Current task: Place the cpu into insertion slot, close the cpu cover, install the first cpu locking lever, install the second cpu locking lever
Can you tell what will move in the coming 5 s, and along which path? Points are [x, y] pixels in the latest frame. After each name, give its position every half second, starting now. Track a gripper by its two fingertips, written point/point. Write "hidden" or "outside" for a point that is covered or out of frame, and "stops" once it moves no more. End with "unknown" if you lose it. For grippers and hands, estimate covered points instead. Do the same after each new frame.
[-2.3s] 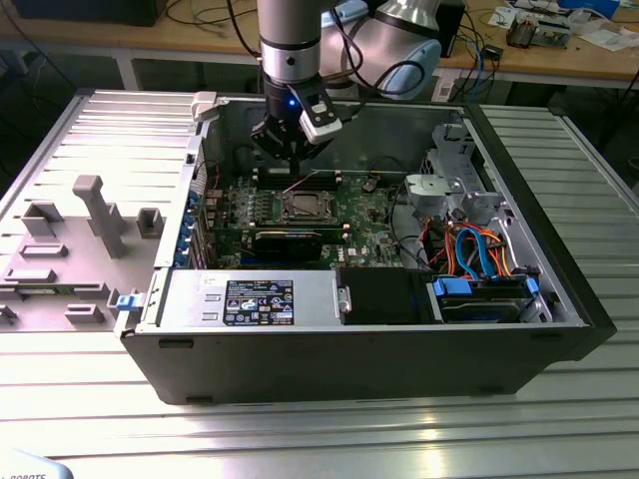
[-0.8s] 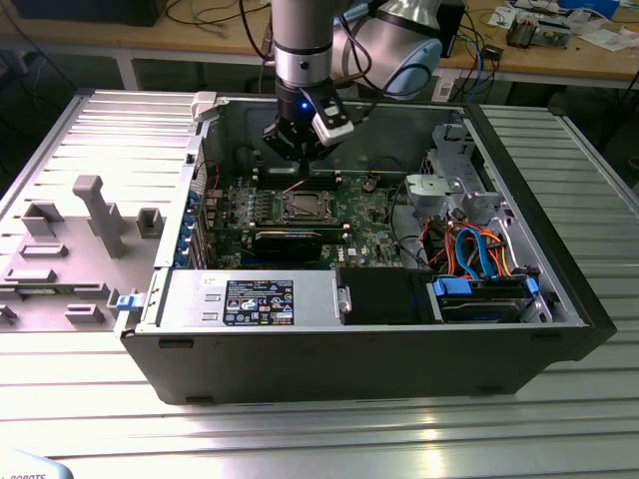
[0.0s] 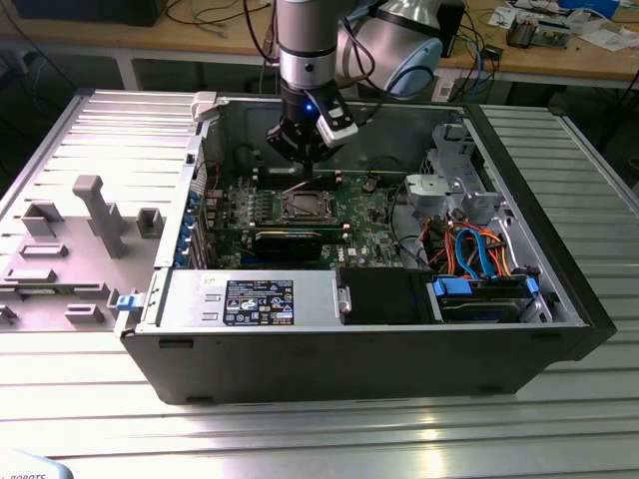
gripper: [308, 178]/[308, 178] [310, 180]/[309, 180] [311, 182]/[311, 182] [313, 184]/[313, 184] [316, 186]/[315, 186] stops

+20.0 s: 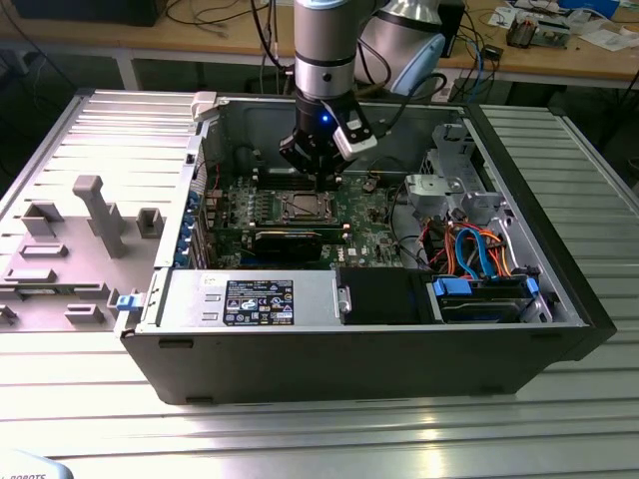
gripper: [320, 190]/[320, 190] [321, 192]/[320, 192] [320, 192]/[320, 192] [321, 189]/[320, 189] [321, 191]/[320, 191] [319, 194]/[318, 194] [317, 196]/[316, 196] [317, 202]/[316, 202] stops

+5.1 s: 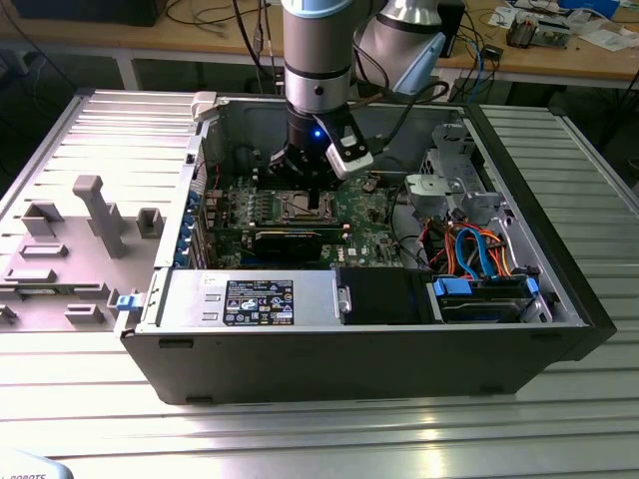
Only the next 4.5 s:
gripper: [314, 207]/[314, 207] [314, 207]/[313, 207] [314, 207]/[313, 207] [314, 207]/[313, 207] [307, 210]/[307, 210] [307, 210]/[307, 210] [307, 210]/[307, 210] [308, 210]/[307, 210] [306, 211]/[305, 211] [302, 211]/[302, 211]

